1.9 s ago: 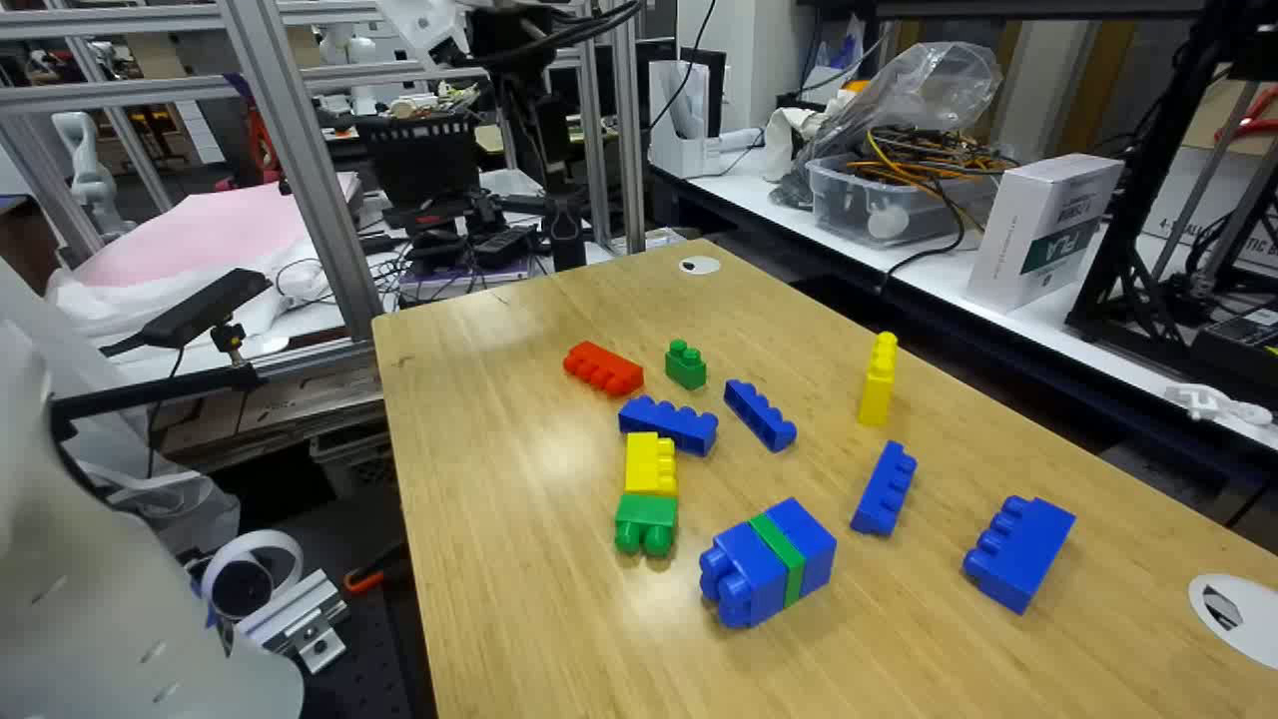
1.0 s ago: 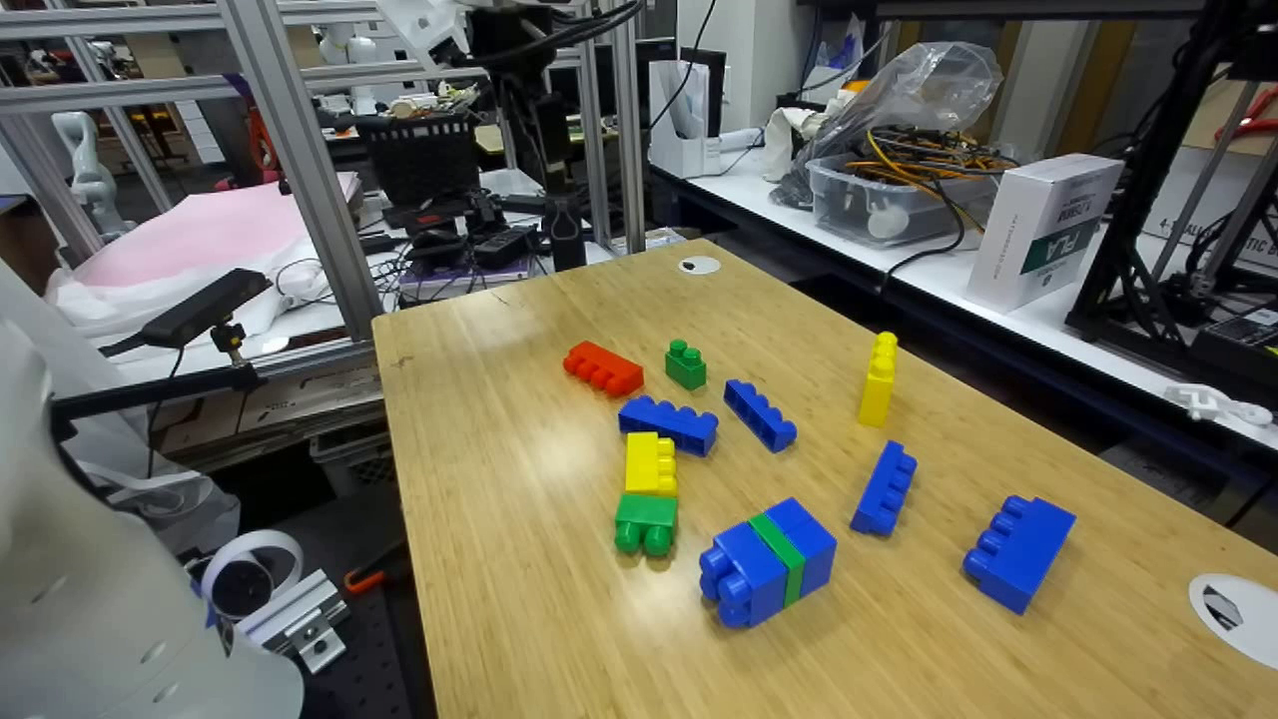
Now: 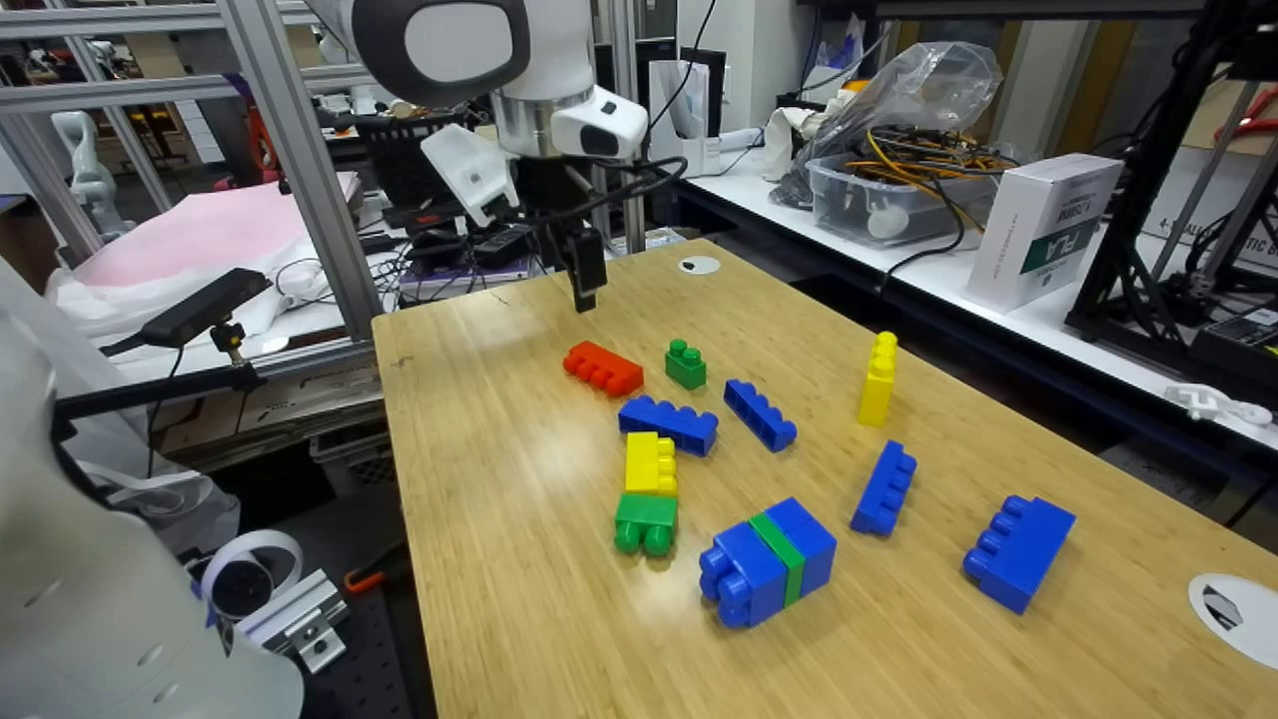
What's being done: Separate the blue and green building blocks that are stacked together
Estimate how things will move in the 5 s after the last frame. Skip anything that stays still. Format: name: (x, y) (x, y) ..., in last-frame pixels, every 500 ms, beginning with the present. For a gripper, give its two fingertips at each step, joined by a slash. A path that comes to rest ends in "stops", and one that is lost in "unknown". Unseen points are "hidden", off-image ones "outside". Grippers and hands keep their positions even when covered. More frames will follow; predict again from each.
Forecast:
gripper: (588, 307)/(554, 268) (602, 372)/(565, 326) (624, 456)/(585, 400) (640, 496)/(600, 432) (639, 500)/(600, 434) (668, 540)/(627, 467) (699, 556)/(648, 485) (709, 586)/(654, 516) (717, 601)/(661, 532) (732, 599)/(675, 530) (760, 573)/(699, 508)

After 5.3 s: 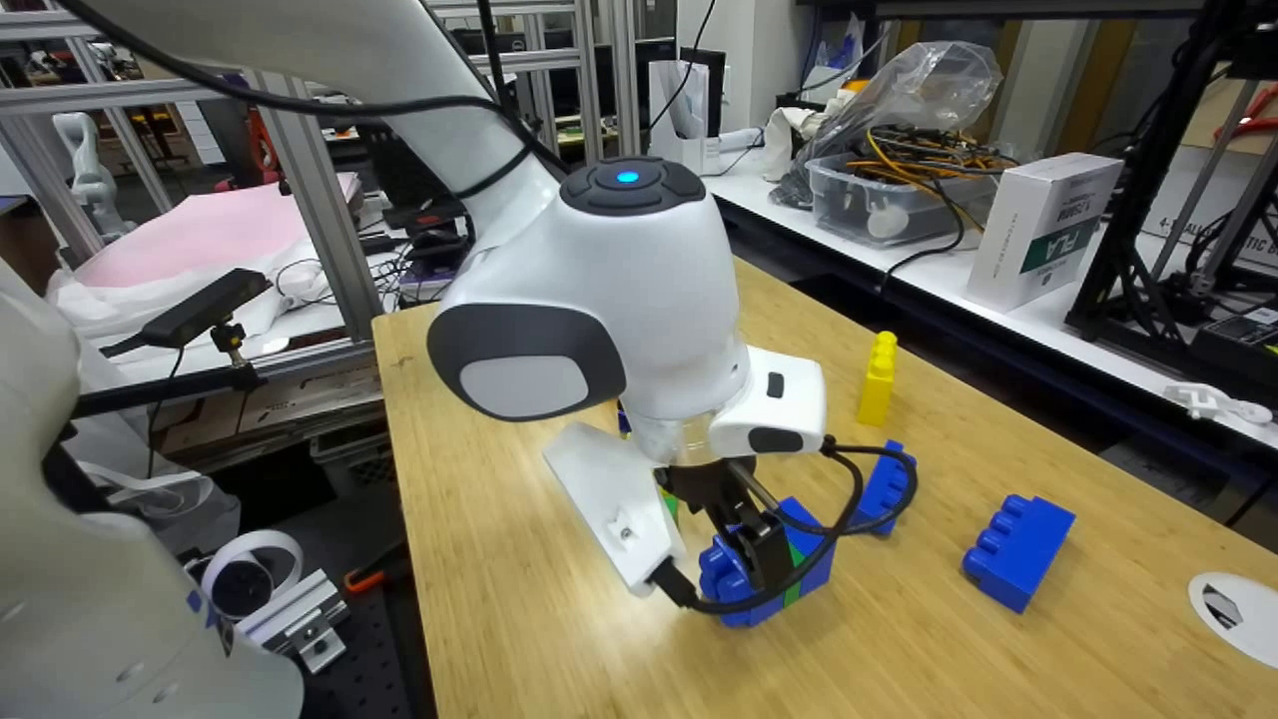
blue square block: (745, 575) (745, 575) (745, 575) (745, 574) (745, 571) hidden (659, 452) (660, 503) (668, 530) (702, 562) (781, 568)
green and blue block stack: (791, 549) (791, 549) (791, 549) (791, 548) (785, 517) (761, 439) hidden (699, 457) (705, 482) (708, 493) (710, 495)
gripper: (763, 576)/(702, 511) (762, 588)/(702, 522) (764, 594)/(701, 530) (764, 602)/(707, 546) (768, 591)/(720, 546) (728, 500)/(679, 456) (693, 478)/(646, 427) (679, 537)/(644, 481) (682, 551)/(650, 496) (702, 607)/(662, 546) (816, 599)/(757, 546)

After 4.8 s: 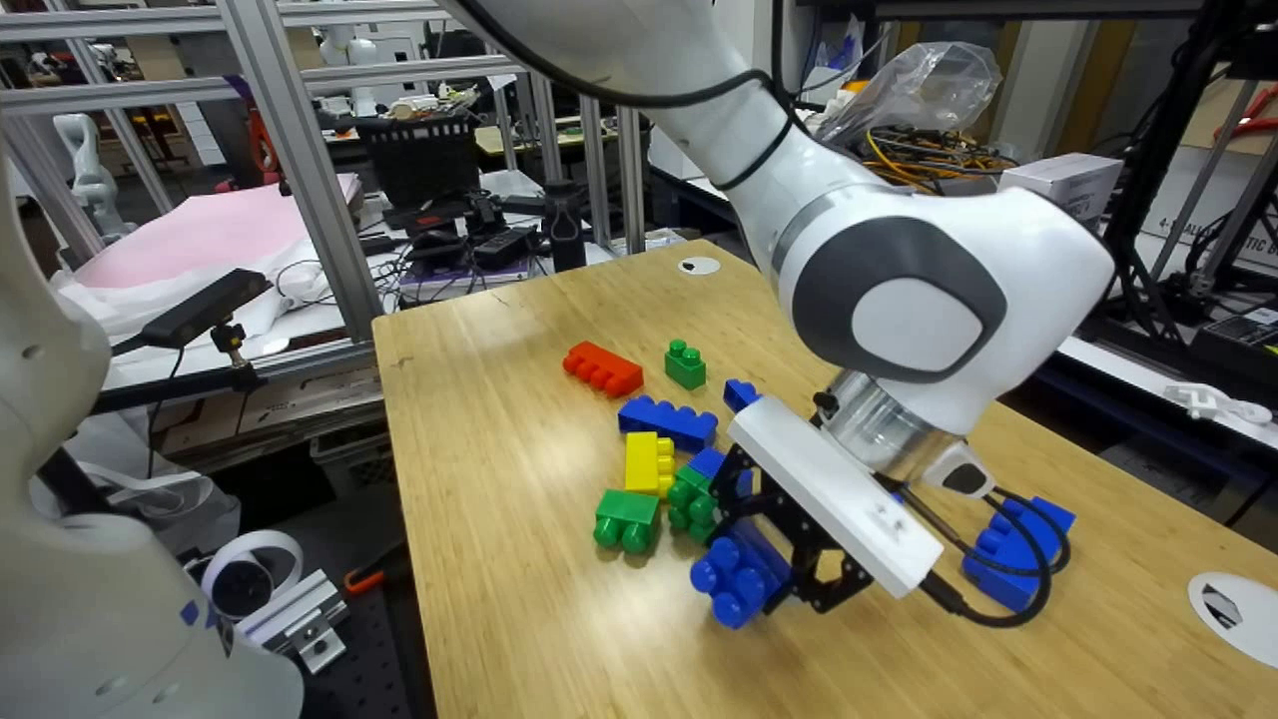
blue square block: (741, 575) (830, 566) (901, 579) (935, 608) (903, 598) (818, 573) (776, 559) (784, 571) (799, 601) stops
gripper: (768, 607)/(716, 550) (869, 587)/(805, 535) (934, 591)/(870, 534) (969, 642)/(909, 571) (936, 629)/(890, 556) (791, 620)/(769, 556) (783, 588)/(761, 530) (797, 610)/(769, 551) (805, 656)/(772, 586) (798, 671)/(755, 581) (814, 520)/(760, 445)

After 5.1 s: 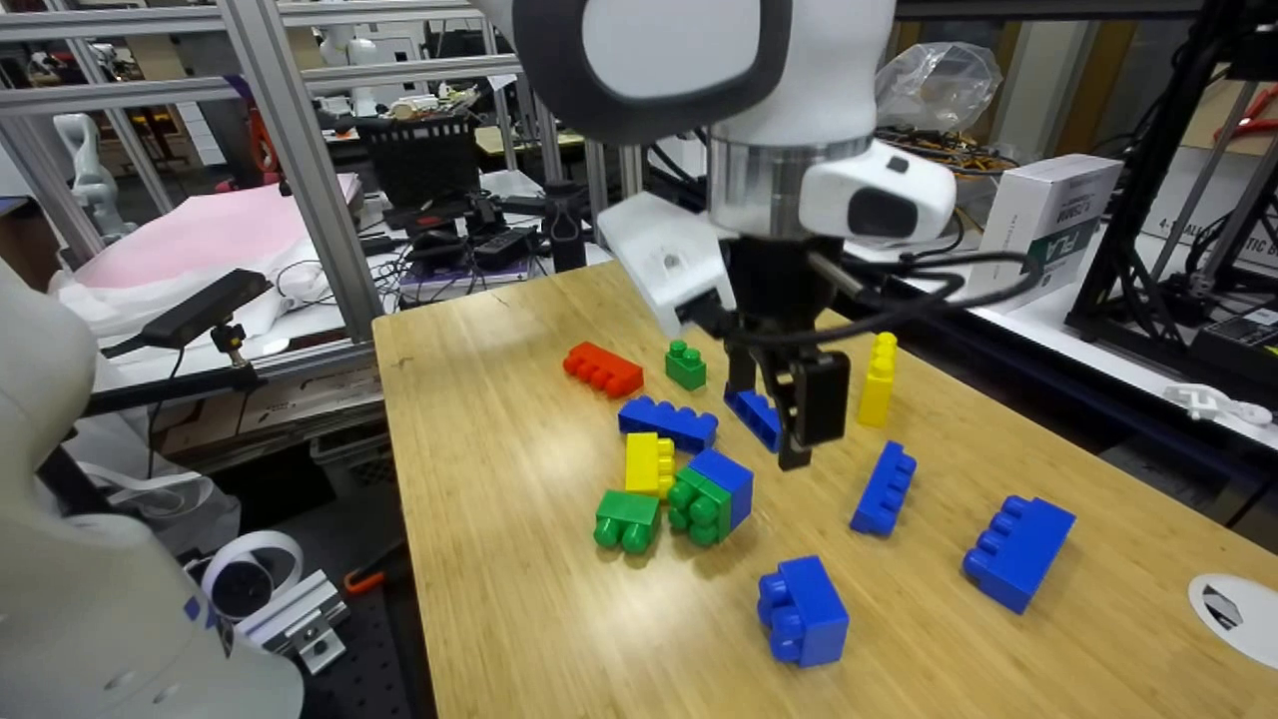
gripper: (798, 461)/(745, 392) (763, 385)/(714, 325) (764, 385)/(714, 325) (764, 385)/(714, 325) (764, 385)/(714, 325) (764, 385)/(714, 325) (794, 369)/(739, 312) (785, 355)/(731, 300) (763, 382)/(710, 327) (763, 388)/(711, 331) (751, 420)/(694, 365)

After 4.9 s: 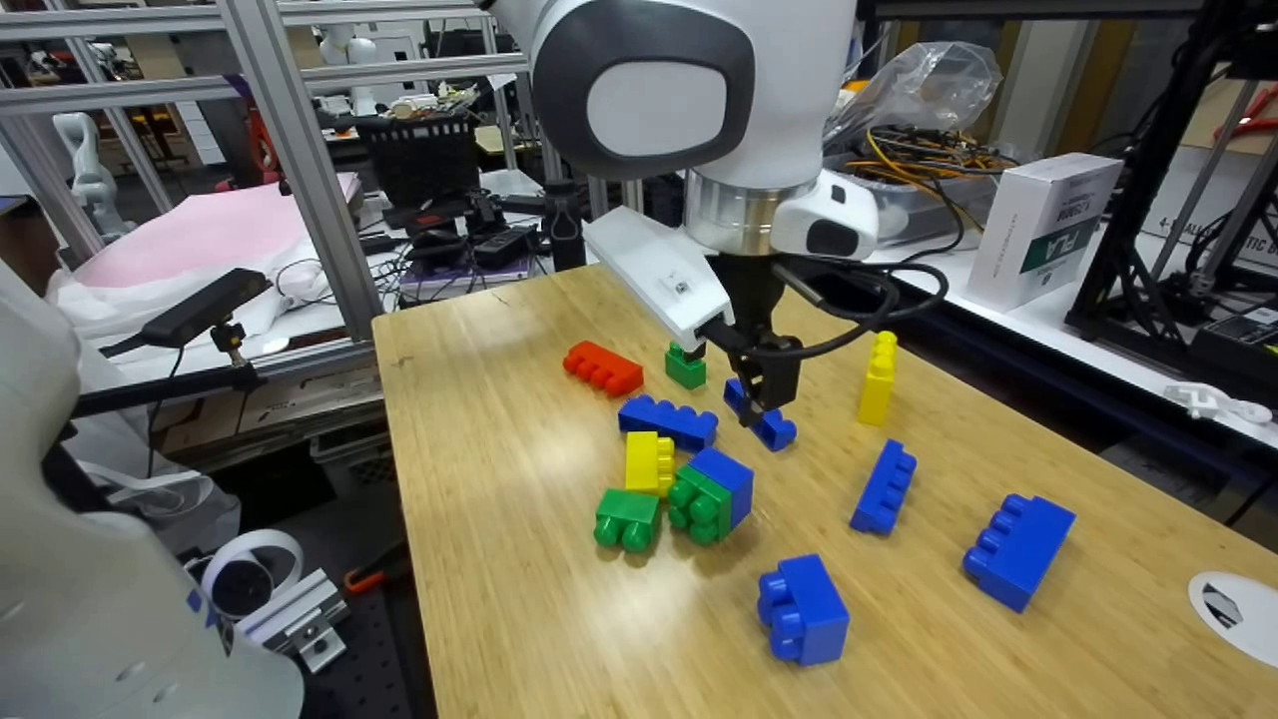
green and blue block stack: (711, 495) (711, 495) (711, 495) (711, 495) (711, 495) (711, 495) (711, 495) (711, 495) (709, 470) (707, 443) (701, 422)
gripper: (753, 420)/(698, 363) (734, 422)/(671, 377) (742, 442)/(671, 411) (764, 462)/(693, 435) (763, 470)/(701, 436) (759, 461)/(702, 426) (753, 469)/(697, 433) (755, 489)/(700, 451) (752, 490)/(713, 462) (752, 474)/(713, 444) (735, 419)/(700, 382)

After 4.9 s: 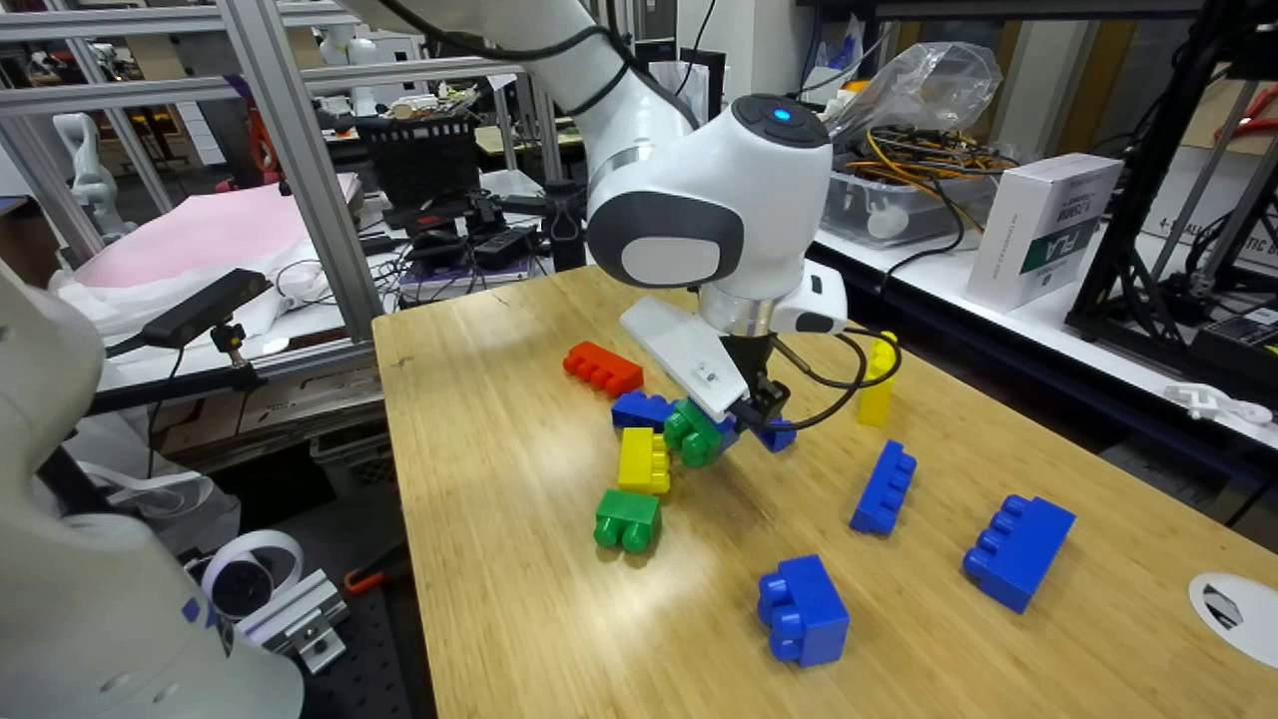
green and blue block stack: (705, 423) (689, 419) (673, 414) (689, 424) (710, 439) (728, 425) (725, 415) (735, 418) (776, 432) (807, 447) (821, 465)
gripper: (742, 428)/(706, 394) (711, 415)/(678, 374) (707, 427)/(674, 384) (728, 435)/(693, 394) (748, 457)/(713, 416) (766, 440)/(734, 400) (761, 430)/(734, 388) (773, 439)/(745, 397) (826, 441)/(789, 405) (851, 450)/(814, 420) (882, 475)/(851, 441)

